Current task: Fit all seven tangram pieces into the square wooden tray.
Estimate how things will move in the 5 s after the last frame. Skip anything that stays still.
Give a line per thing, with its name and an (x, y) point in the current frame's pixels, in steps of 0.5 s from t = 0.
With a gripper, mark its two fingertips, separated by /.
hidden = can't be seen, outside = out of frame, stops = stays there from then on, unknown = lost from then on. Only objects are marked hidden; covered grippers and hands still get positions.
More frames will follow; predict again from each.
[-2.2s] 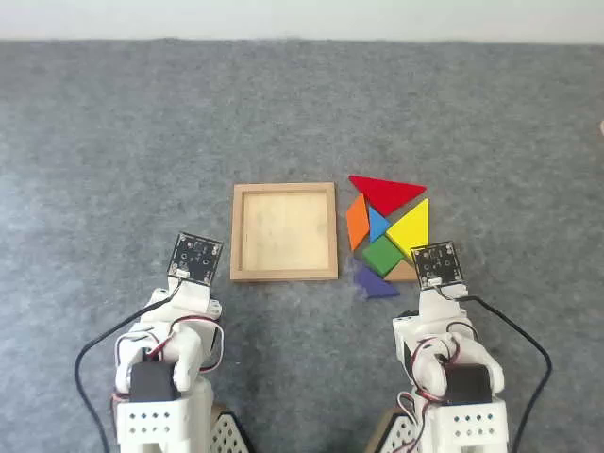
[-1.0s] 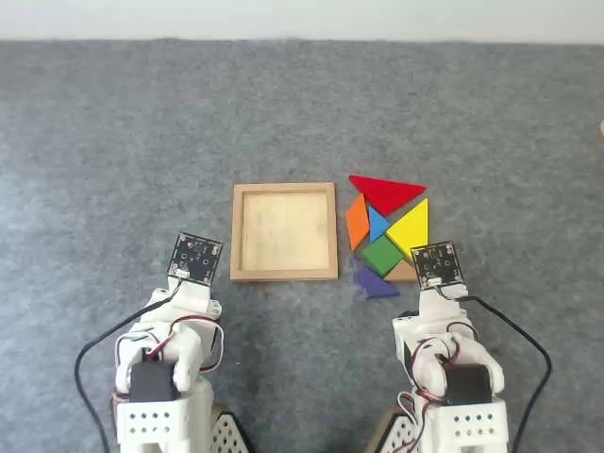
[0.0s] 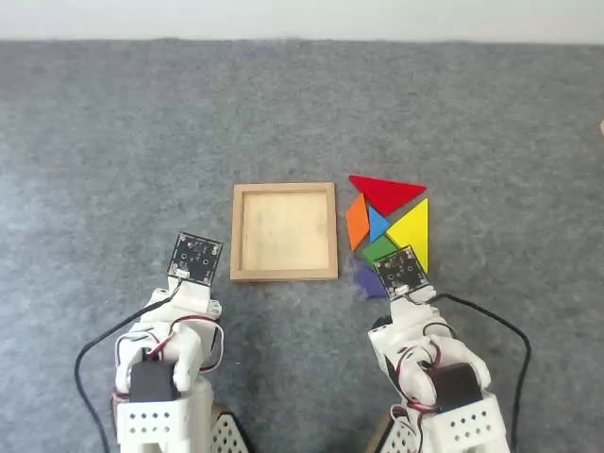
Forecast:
yellow large triangle: (413, 234) (413, 234) (413, 234) (413, 234) (413, 235) (420, 240) (424, 243) stops
orange parallelogram: (358, 222) (358, 222) (358, 222) (358, 222) (358, 222) (356, 222) (355, 223) (354, 223) (347, 223) stops
blue small triangle: (377, 224) (377, 224) (377, 224) (377, 224) (377, 224) (377, 224) (376, 224) (373, 223) (364, 221) (362, 219) (361, 217)
right gripper: (402, 320)/(410, 317) (414, 293)/(421, 288) (403, 236)/(414, 229) (388, 217)/(404, 197) (392, 218)/(402, 188) (396, 221)/(397, 185) (398, 221)/(394, 184) (394, 218)/(391, 182) (387, 214)/(386, 181) (385, 211)/(389, 180) (385, 207)/(395, 179)

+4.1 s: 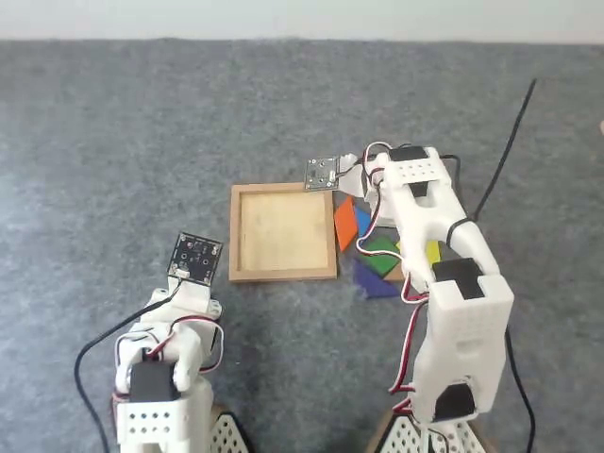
red large triangle: (384, 192) (386, 191) (389, 190) (391, 189) (370, 184) (349, 179) (306, 194) (268, 207) (255, 220) (255, 230) (254, 233)
right gripper: (385, 213)/(385, 180) (385, 210)/(390, 179) (385, 206)/(396, 178) (385, 203)/(401, 177) (365, 198)/(383, 175) (345, 193)/(365, 172) (296, 202)/(321, 184) (259, 212)/(288, 204) (245, 224)/(277, 219) (249, 232)/(284, 227) (292, 235)/(322, 224)

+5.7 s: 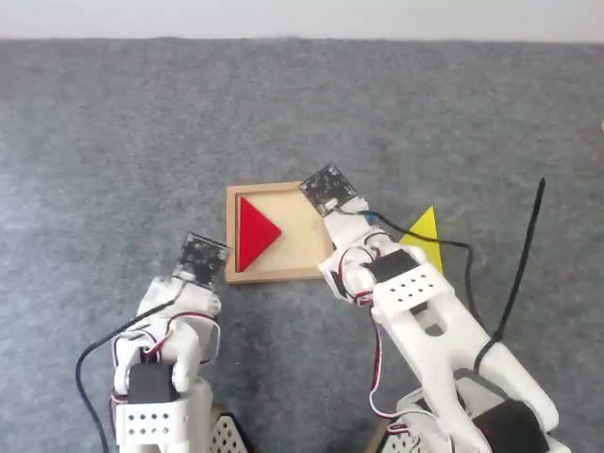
red large triangle: (254, 233) (254, 233) (251, 233) (239, 235) (239, 235) (239, 235) (239, 237) (240, 242) (247, 250) (257, 259) (259, 260)
square wooden tray: (279, 232) (279, 232) (277, 233) (267, 235) (267, 235) (267, 235) (268, 237) (269, 243) (277, 250) (287, 256) (289, 258)
purple medium triangle: hidden hidden (374, 284) (374, 284) hidden hidden hidden hidden hidden (393, 299) (393, 299)
left gripper: (192, 306)/(200, 308) (179, 294)/(187, 295) (151, 281)/(159, 280) stops
right gripper: (340, 276)/(363, 259) (309, 252)/(328, 237) (282, 233)/(301, 220) (272, 236)/(292, 223) (314, 237)/(336, 229) (308, 245)/(334, 239) (304, 251)/(332, 246) (306, 253)/(331, 248) (347, 251)/(372, 247) (399, 248)/(425, 245) (402, 259)/(434, 254)

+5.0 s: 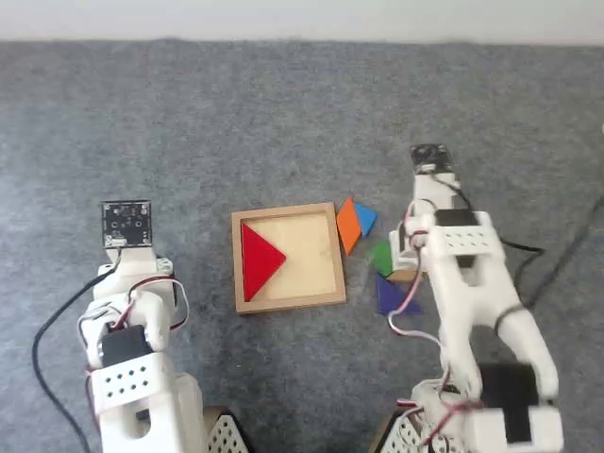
yellow large triangle: hidden (437, 239) (426, 234) (421, 231) (421, 231) (421, 231) (423, 231) (424, 231) (425, 229) (425, 225) (425, 223)
right gripper: (402, 259)/(434, 254) (410, 243)/(441, 236) (400, 224)/(434, 221) (381, 214)/(420, 219) (377, 218)/(418, 224) (378, 222)/(417, 224) (383, 224)/(419, 224) (386, 228)/(421, 224) (387, 227)/(423, 224) (388, 224)/(425, 224) (390, 222)/(427, 225)

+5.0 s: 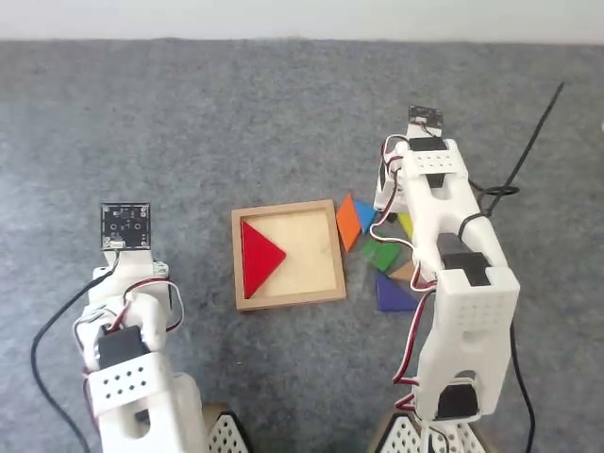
yellow large triangle: (425, 223) (423, 219) (421, 217) (421, 217) (422, 217) (423, 220) (426, 232) (429, 240) (434, 244) (439, 240) (438, 233)
right gripper: (390, 222)/(427, 225) (387, 208)/(427, 216) (386, 207)/(426, 215) (387, 207)/(426, 214) (388, 207)/(428, 215) (393, 211)/(433, 220) (399, 217)/(438, 223) (414, 235)/(448, 228) (417, 253)/(450, 238) (409, 254)/(447, 240) (408, 239)/(447, 230)

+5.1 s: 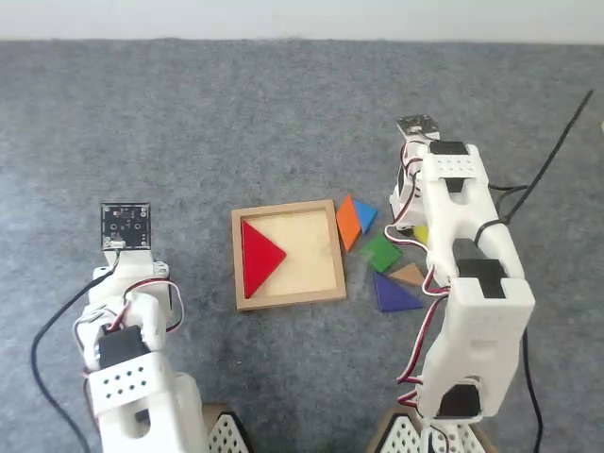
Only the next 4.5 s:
yellow large triangle: (438, 231) (435, 226) (431, 224) (431, 224) (431, 225) (430, 224) (430, 222) (430, 220) (419, 215) (403, 208)
right gripper: (408, 236)/(447, 227) (406, 226)/(447, 230) (400, 221)/(443, 226) (400, 224)/(441, 225) (400, 226)/(440, 225) (399, 226)/(440, 224) (400, 226)/(440, 224) (400, 226)/(440, 224) (391, 221)/(430, 217) (375, 213)/(414, 206)

